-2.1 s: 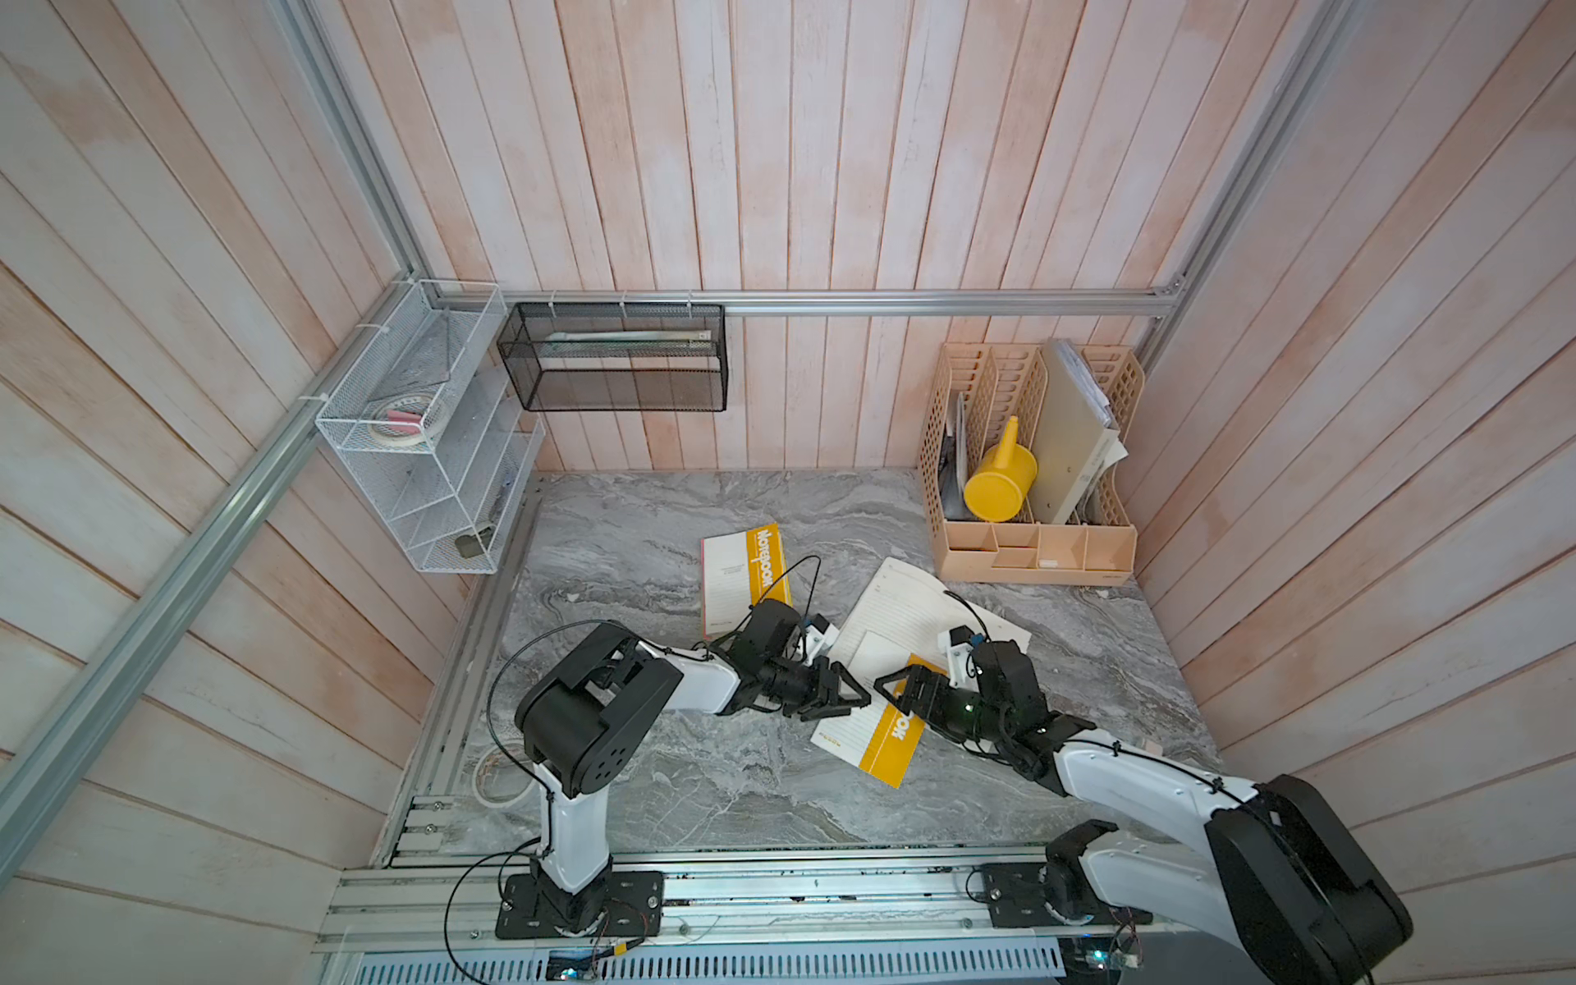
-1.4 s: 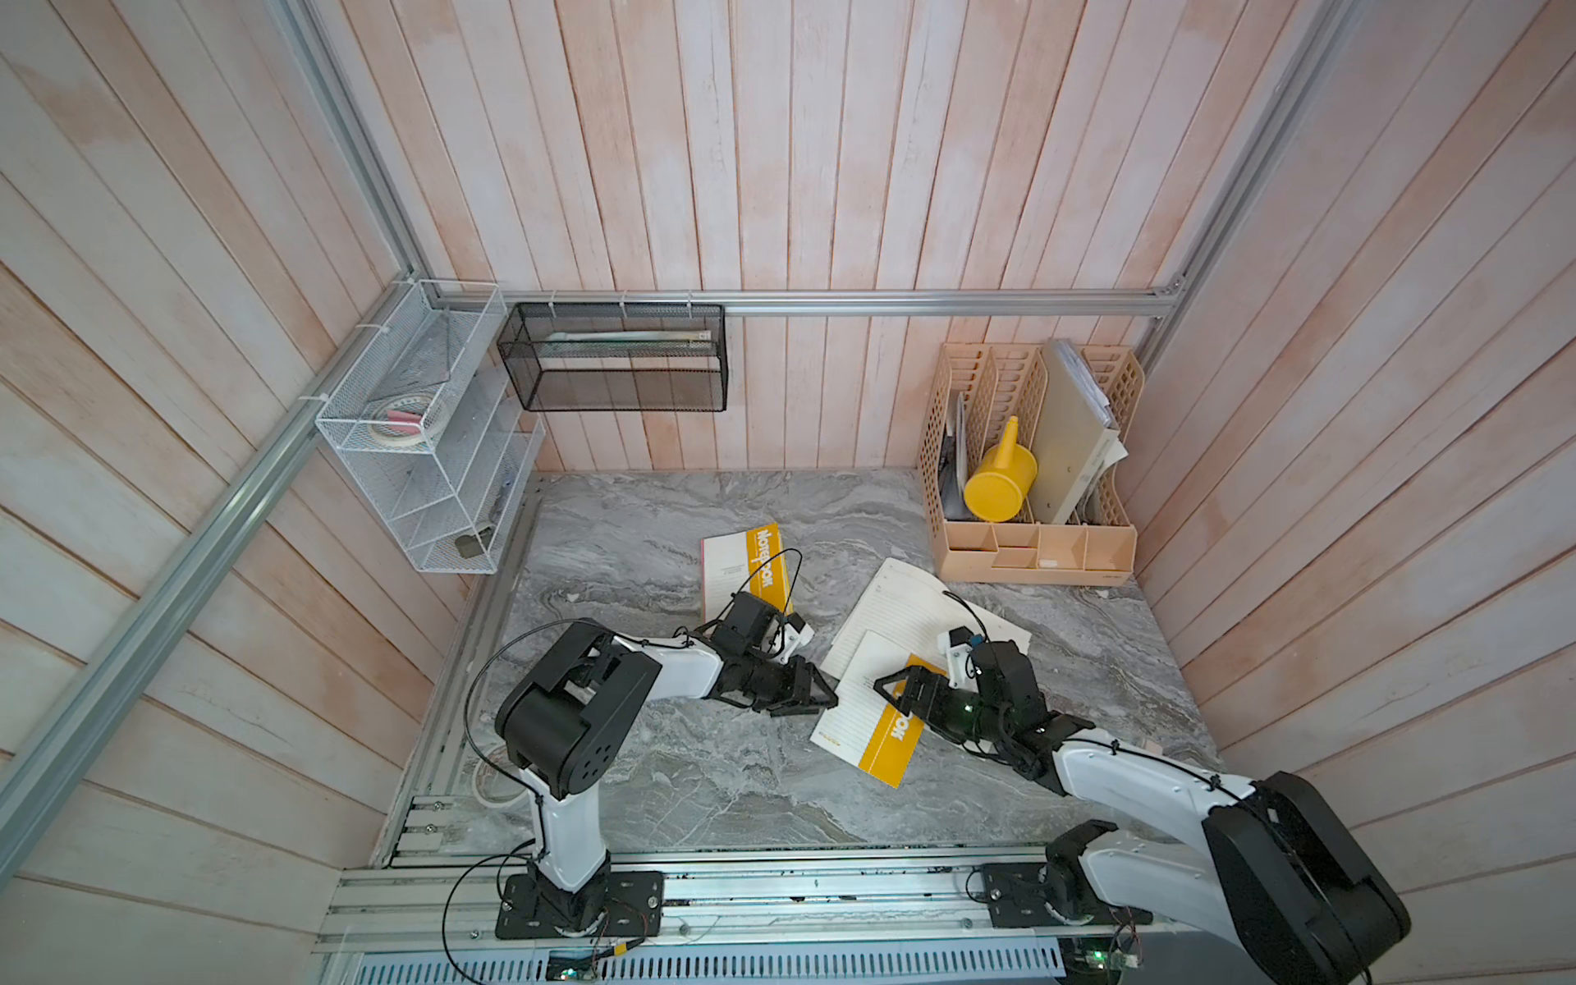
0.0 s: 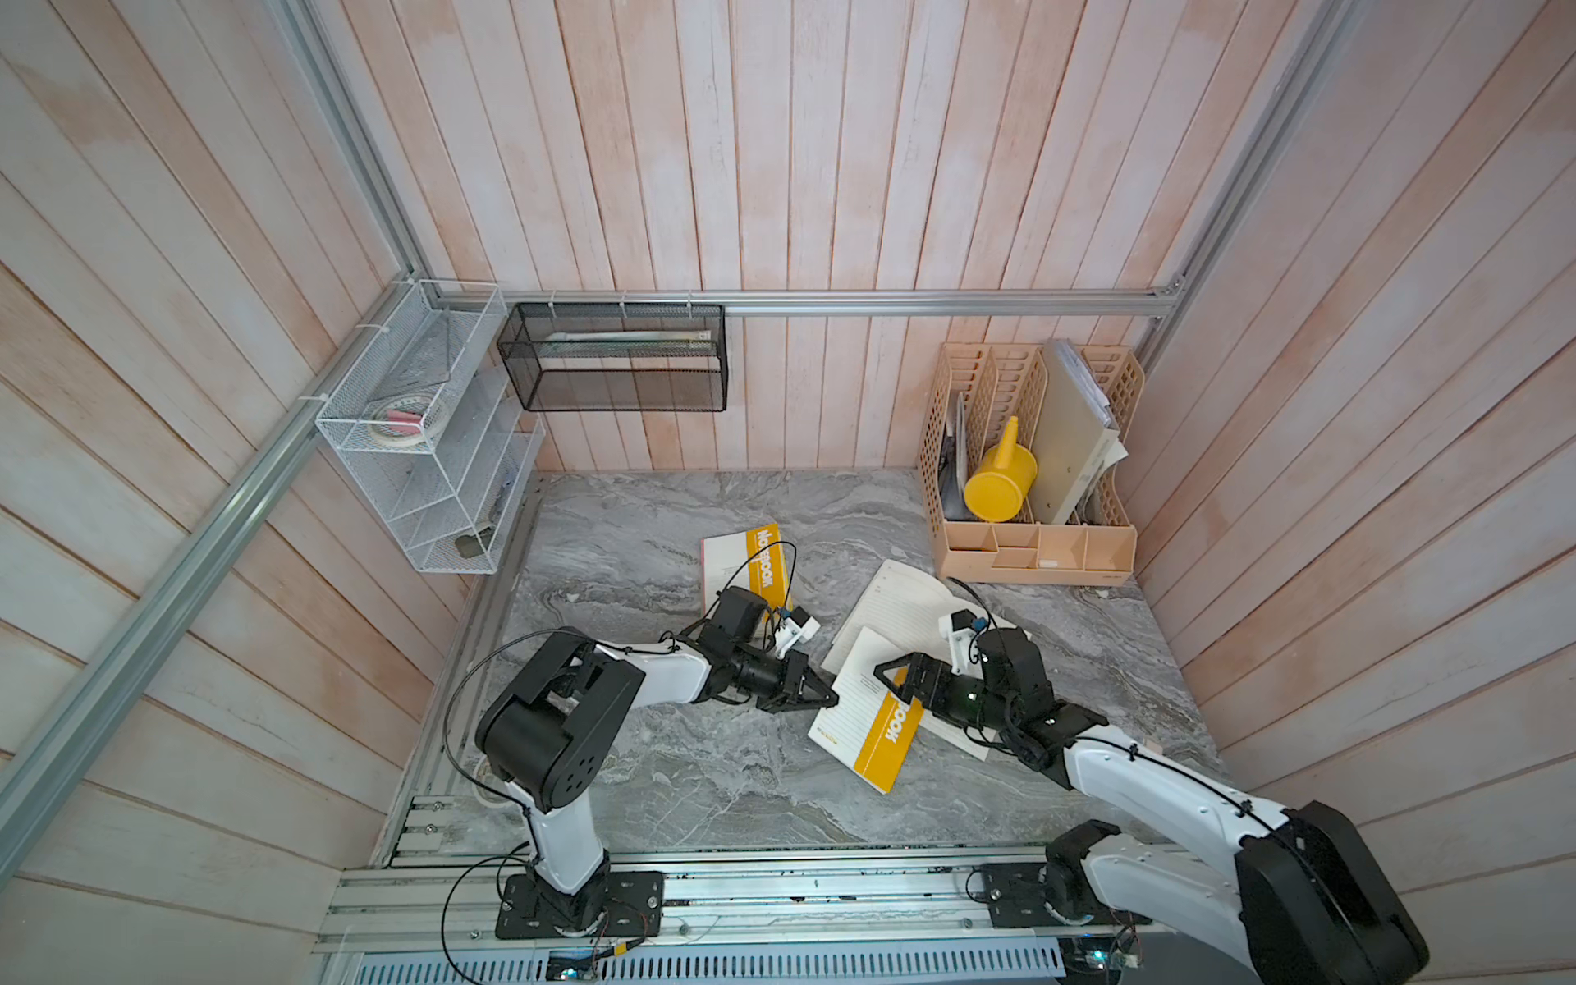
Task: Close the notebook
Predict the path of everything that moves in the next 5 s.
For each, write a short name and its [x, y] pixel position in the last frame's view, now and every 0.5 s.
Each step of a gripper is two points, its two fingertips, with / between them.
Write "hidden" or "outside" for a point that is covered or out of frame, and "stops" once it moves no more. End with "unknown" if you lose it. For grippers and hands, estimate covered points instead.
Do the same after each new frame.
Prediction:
white and yellow notebook: [874, 709] [848, 648] [810, 583] [780, 559] [751, 538] [749, 554] [749, 571] stops
robot's left gripper: [836, 702]/[836, 702] [811, 651]/[811, 651] [776, 593]/[776, 592] [728, 550]/[728, 550] [716, 549]/[716, 549] [715, 563]/[716, 563] [716, 584]/[717, 584] [716, 591]/[716, 591] stops

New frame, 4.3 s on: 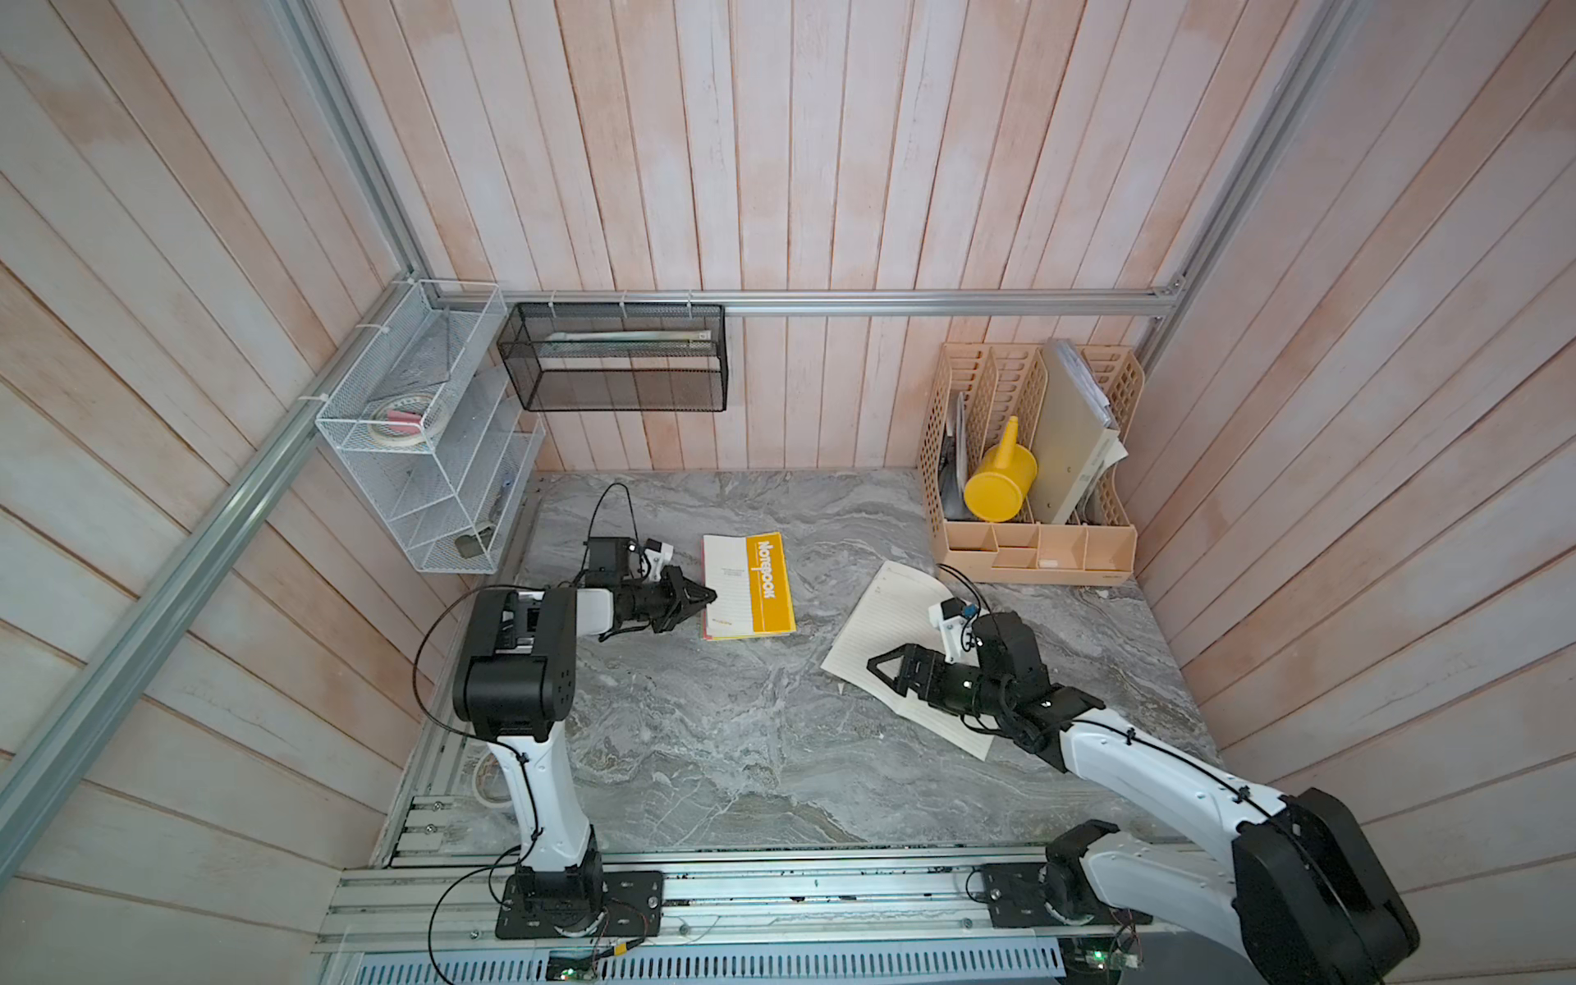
robot's left gripper: [715, 597]/[716, 595] [712, 602]/[717, 596] [703, 603]/[713, 591] [687, 601]/[700, 590] [689, 607]/[698, 601] [689, 610]/[698, 605] [702, 582]/[711, 577] [772, 658]/[782, 650] [813, 691]/[821, 680] [819, 680]/[829, 668] [827, 675]/[835, 664]
robot's right gripper: [869, 664]/[903, 678] [869, 666]/[903, 681] [868, 665]/[901, 679] [868, 667]/[900, 681] [865, 669]/[898, 682] [865, 669]/[898, 683] [866, 670]/[899, 683] [938, 633]/[971, 654] [948, 665]/[980, 694] stops

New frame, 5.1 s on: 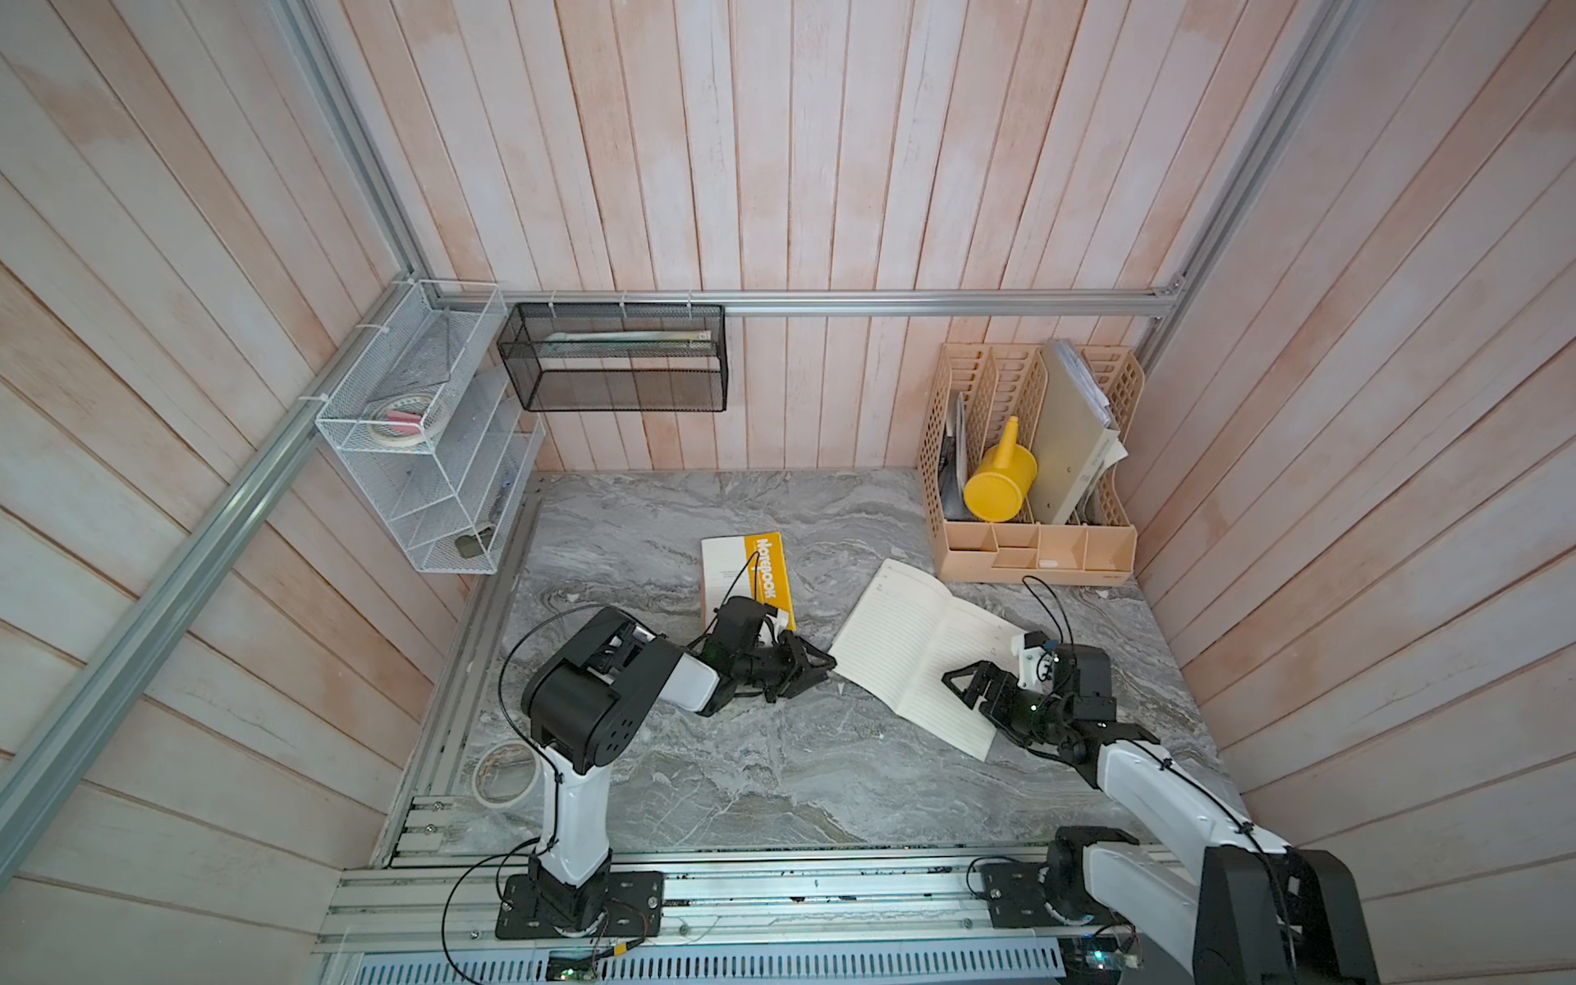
white and yellow notebook: [926, 657] [928, 657] [927, 667] [905, 683] [883, 691] [870, 694] [861, 698] [868, 701] [876, 705] stops
robot's left gripper: [827, 674]/[836, 663] [836, 666]/[836, 666] [844, 658]/[844, 658] [821, 670]/[821, 670] [786, 683]/[786, 683] [769, 698]/[769, 698] [774, 696]/[782, 689] [799, 694]/[810, 686] [830, 690]/[840, 680] [850, 686]/[859, 675] [863, 694]/[870, 682]
robot's right gripper: [946, 675]/[978, 702] [946, 676]/[978, 704] [950, 674]/[984, 700] [948, 666]/[981, 688] [904, 700]/[937, 721] [891, 696]/[924, 718] stops

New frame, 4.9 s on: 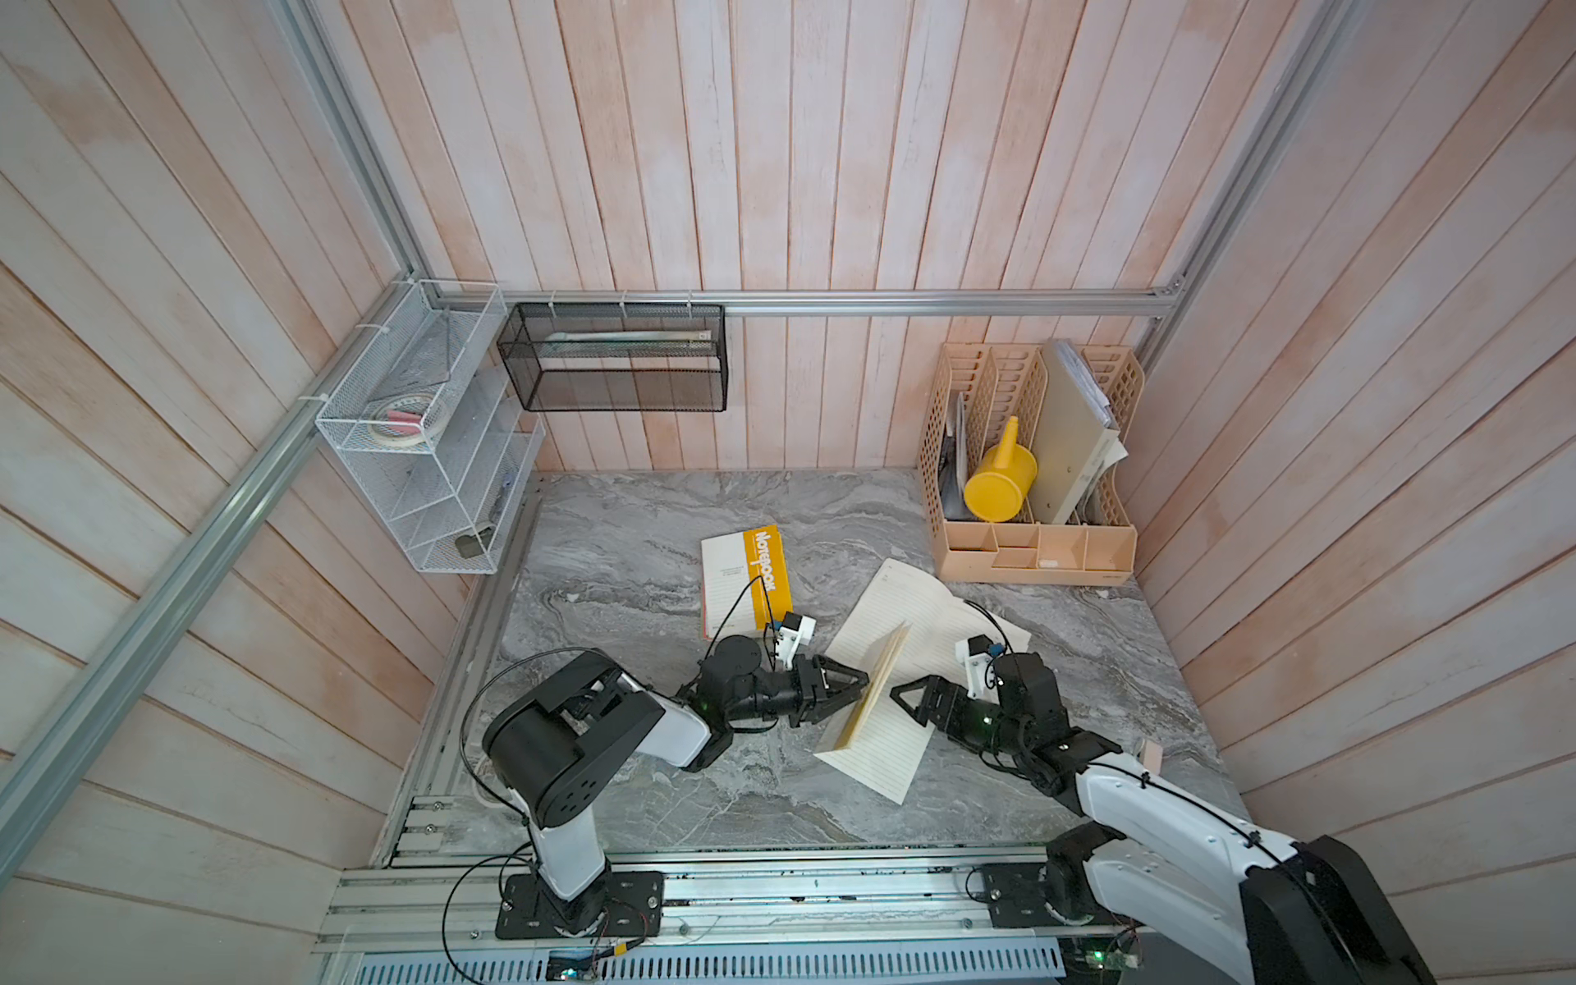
robot's left gripper: [861, 691]/[868, 680] [867, 696]/[874, 684] [872, 710]/[880, 697] [873, 709]/[888, 699] [866, 716]/[883, 706] [856, 715]/[872, 706] [826, 696]/[843, 687] [827, 704]/[843, 698] [836, 699]/[847, 695] stops
robot's right gripper: [892, 691]/[925, 711] [900, 660]/[931, 677] [903, 650]/[935, 667] [901, 651]/[931, 667] [887, 687]/[915, 707] [881, 698]/[909, 720] stops

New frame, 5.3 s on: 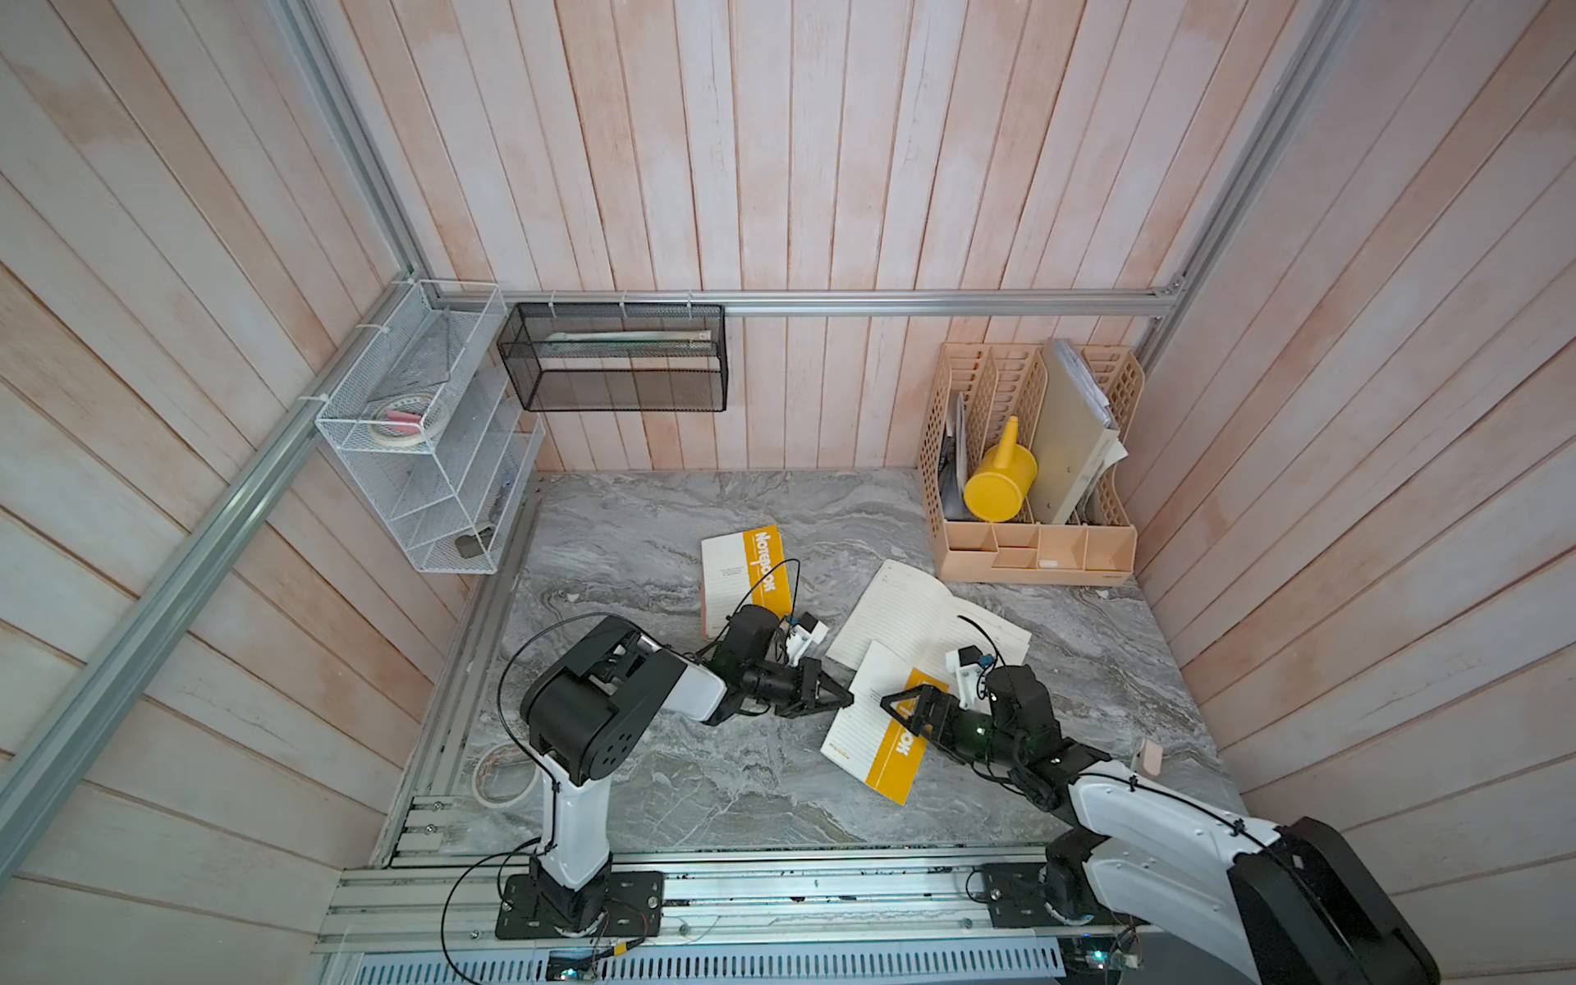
white and yellow notebook: [884, 722] [880, 716] [840, 650] [780, 574] [760, 548] [754, 555] [751, 566] [751, 575] stops
robot's left gripper: [852, 701]/[852, 701] [854, 699]/[854, 699] [807, 634]/[807, 634] [745, 567]/[746, 567] [724, 544]/[724, 544] [718, 548]/[718, 548] [716, 559]/[716, 559] [716, 570]/[716, 570] [715, 575]/[715, 575] [714, 585]/[714, 585] [710, 591]/[714, 586]
robot's right gripper: [883, 701]/[912, 721] [886, 666]/[915, 681] [890, 662]/[921, 678] [890, 660]/[923, 676] [896, 655]/[928, 672] stops

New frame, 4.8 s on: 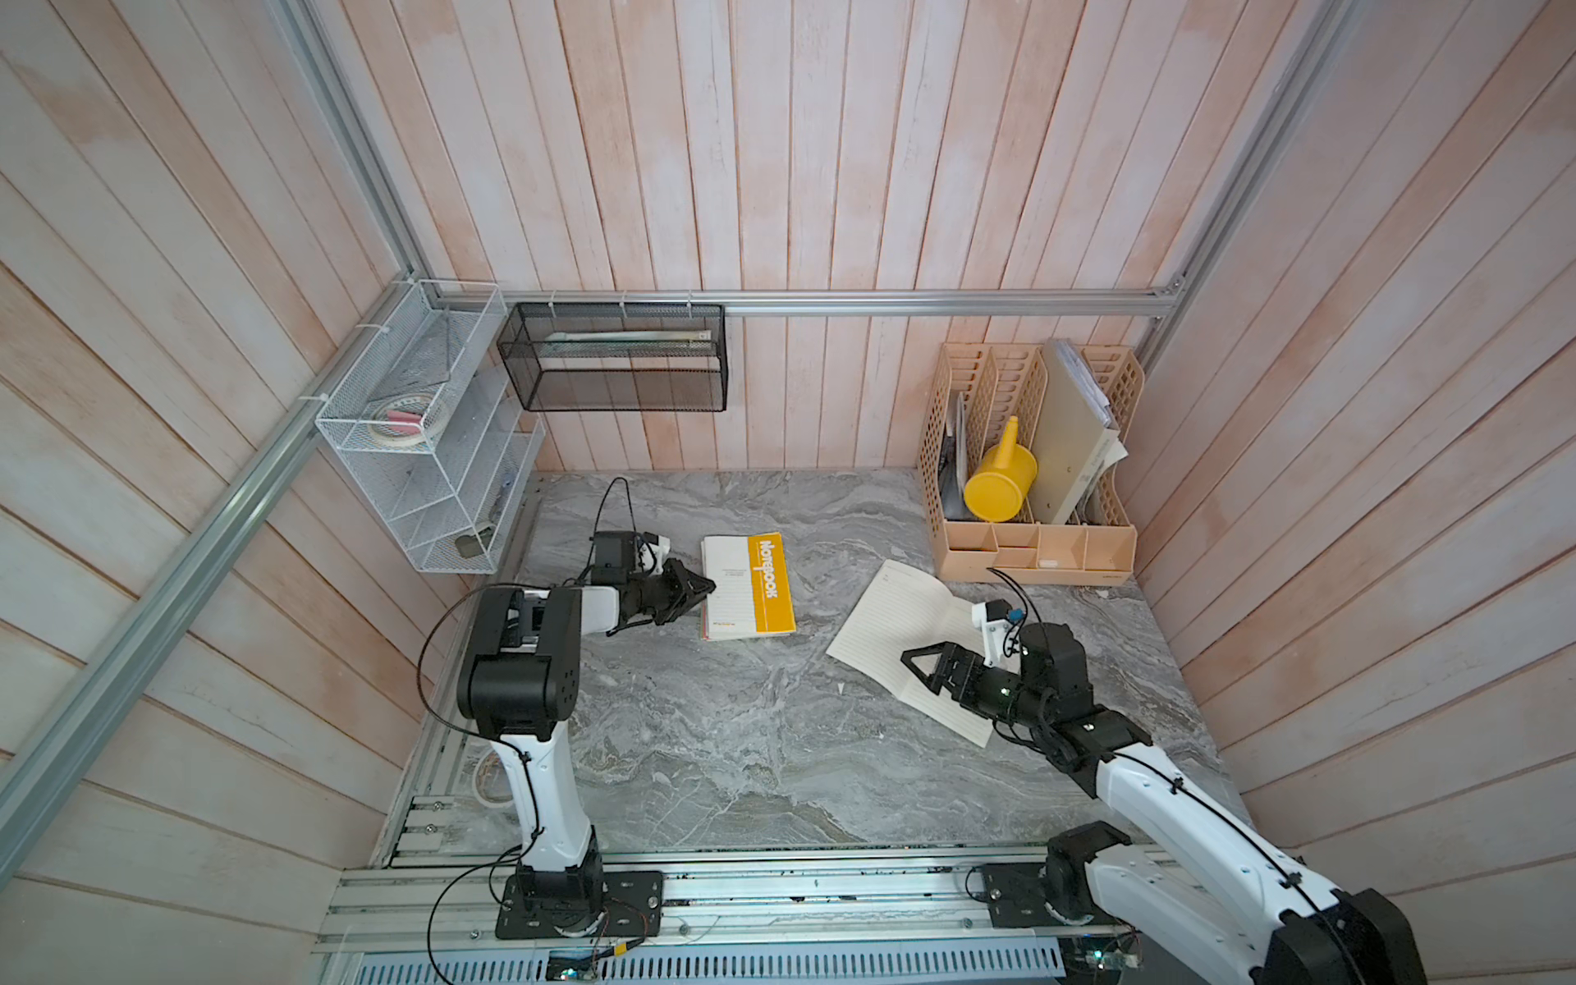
open notebook with cream pages: [928, 653] [928, 653] [928, 653] [928, 653] [928, 653] [928, 653] [928, 653] [930, 653] [922, 659] [876, 677] [850, 687]
robot's left gripper: [712, 589]/[715, 586] [700, 586]/[708, 578] [684, 574]/[697, 563] [762, 621]/[777, 609] [818, 680]/[833, 664] [826, 666]/[840, 649] [830, 658]/[841, 645] [837, 653]/[837, 652] [849, 651]/[849, 651] [803, 690]/[803, 690] [746, 706]/[746, 706]
robot's right gripper: [904, 656]/[935, 673] [904, 656]/[935, 673] [904, 656]/[935, 674] [935, 649]/[963, 674] [947, 669]/[977, 699] [947, 675]/[978, 704] [948, 676]/[978, 706] [947, 677]/[978, 706] [952, 675]/[984, 702] [944, 684]/[976, 707] [908, 708]/[940, 730]

